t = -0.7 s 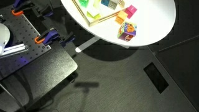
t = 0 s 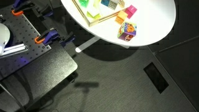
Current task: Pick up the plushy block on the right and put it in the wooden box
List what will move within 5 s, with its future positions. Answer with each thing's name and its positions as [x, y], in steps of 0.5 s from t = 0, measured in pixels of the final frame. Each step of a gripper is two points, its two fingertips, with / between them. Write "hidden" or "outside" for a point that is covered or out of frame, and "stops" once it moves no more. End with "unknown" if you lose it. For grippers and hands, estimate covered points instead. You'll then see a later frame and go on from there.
black robot gripper: outside outside outside outside outside outside outside outside [132, 1]/[126, 0] [130, 9]/[125, 3] [128, 22]/[126, 9]

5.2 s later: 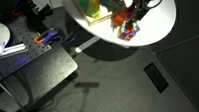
colorful plush block: [127, 31] [127, 31] [127, 32] [128, 31] [128, 30] [129, 27] [130, 22] [127, 9] [125, 0] hidden hidden
black robot gripper: [128, 26]/[127, 13] [131, 28]/[129, 17] [132, 29]/[131, 24] [132, 29]/[132, 24] [133, 27]/[132, 24] [135, 23]/[134, 19] [136, 18]/[135, 15] outside outside outside outside

